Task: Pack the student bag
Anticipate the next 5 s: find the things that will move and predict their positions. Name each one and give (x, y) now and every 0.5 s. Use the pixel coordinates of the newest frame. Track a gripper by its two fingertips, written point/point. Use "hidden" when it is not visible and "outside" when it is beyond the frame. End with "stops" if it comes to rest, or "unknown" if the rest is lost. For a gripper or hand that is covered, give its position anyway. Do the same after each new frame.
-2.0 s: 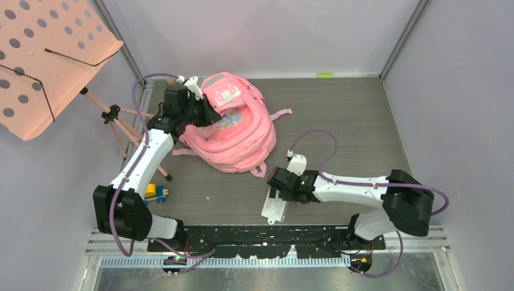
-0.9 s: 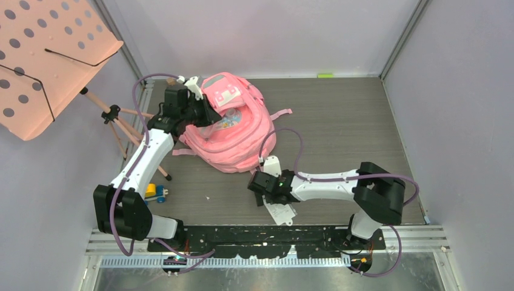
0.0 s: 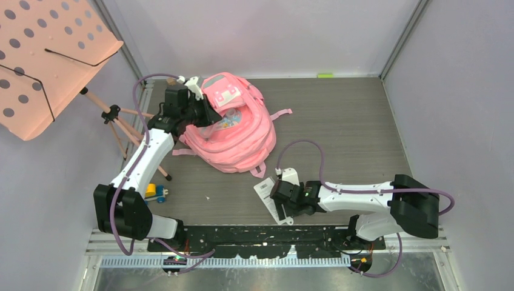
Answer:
flat white stationery pack: (272, 201) (270, 200) (269, 199) (268, 199) (268, 201) (268, 200) (270, 195) (273, 174) (271, 149) (249, 140) (242, 143)
robot's right gripper: (281, 214)/(298, 209) (288, 209)/(289, 209) (286, 198)/(286, 198) (276, 207)/(297, 201) (266, 219)/(285, 208) (271, 215)/(277, 211) (276, 210)/(276, 210) (278, 180)/(278, 180) (266, 146)/(266, 146) (241, 143)/(241, 143) (234, 150)/(234, 150)

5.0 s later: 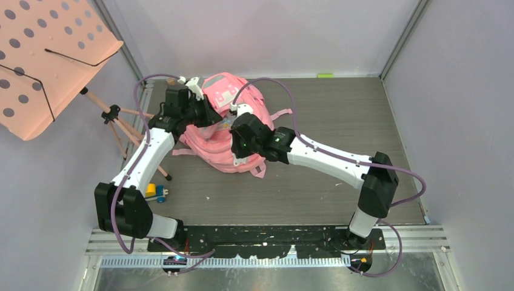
flat white stationery pack: (242, 144) (239, 131) (242, 128) (243, 127) (243, 123) (244, 121) (244, 121) (244, 119) (244, 115) (241, 113) (231, 117)
robot's right gripper: (233, 150)/(233, 150) (228, 126)/(228, 126) (230, 123)/(231, 123) (221, 130)/(233, 125) (232, 117)/(252, 110) (270, 106)/(287, 108) (260, 110)/(273, 115) (258, 112)/(265, 116) (259, 116)/(259, 116) (257, 107)/(257, 108) (242, 115)/(242, 115)

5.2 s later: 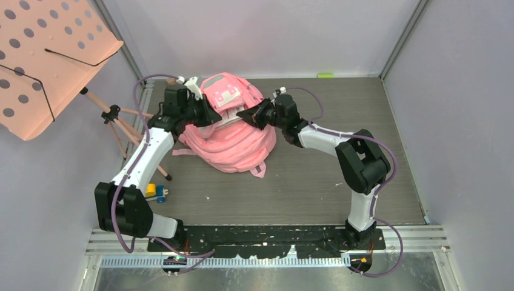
robot's left gripper: (221, 118)/(221, 118) (221, 118)/(222, 117) (223, 118)/(224, 118) (223, 119)/(224, 118) (230, 122)/(231, 121) (254, 143)/(264, 146) (229, 143)/(249, 146) (218, 149)/(231, 143) (217, 148)/(229, 141) (219, 150)/(229, 144) (219, 149)/(229, 145)
robot's right gripper: (237, 116)/(237, 116) (236, 111)/(236, 112) (237, 111)/(249, 116) (244, 112)/(253, 116) (243, 126)/(255, 129) (272, 128)/(290, 130) (265, 148)/(282, 149) (234, 168)/(249, 167) (226, 161)/(244, 163) (230, 161)/(250, 164) (250, 167)/(263, 168)

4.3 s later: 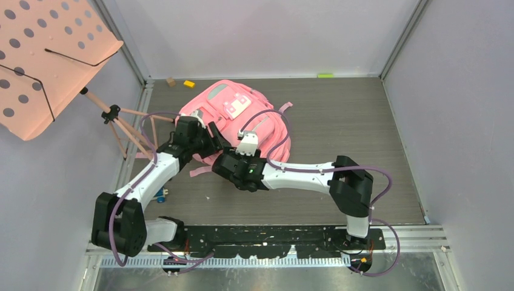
robot's left gripper: (218, 150)/(230, 144) (219, 149)/(229, 145) (220, 149)/(228, 145) (222, 148)/(227, 146) (224, 148)/(225, 147) (224, 148)/(225, 147) (223, 147)/(225, 146) (223, 147)/(224, 147) (222, 146)/(224, 146) (221, 143)/(223, 143) (231, 131)/(249, 138)
robot's right gripper: (227, 161)/(246, 164) (240, 164)/(256, 166) (241, 168)/(255, 168) (233, 168)/(244, 168) (239, 166)/(244, 166) (239, 163)/(246, 164) (247, 165)/(247, 165) (263, 154)/(263, 154) (279, 136)/(279, 136) (279, 128)/(279, 128) (279, 127)/(279, 127)

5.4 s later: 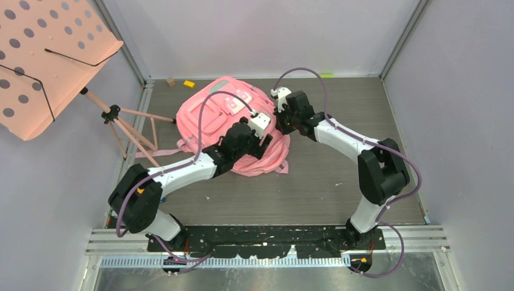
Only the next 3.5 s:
pink backpack: (234, 127) (234, 127) (232, 132) (232, 136) stops
robot's left gripper: (251, 133)/(267, 144) (263, 134)/(265, 135) (257, 144)/(257, 144) (251, 149)/(252, 150) (248, 152)/(249, 153) (232, 151)/(253, 164) (186, 131)/(210, 128) (162, 132)/(188, 128)
robot's right gripper: (278, 127)/(278, 127) (277, 128)/(277, 128) (277, 132)/(277, 132) (272, 131)/(272, 131) (268, 133)/(269, 132) (277, 118)/(294, 109) (327, 117)/(350, 120) (345, 119)/(370, 123)

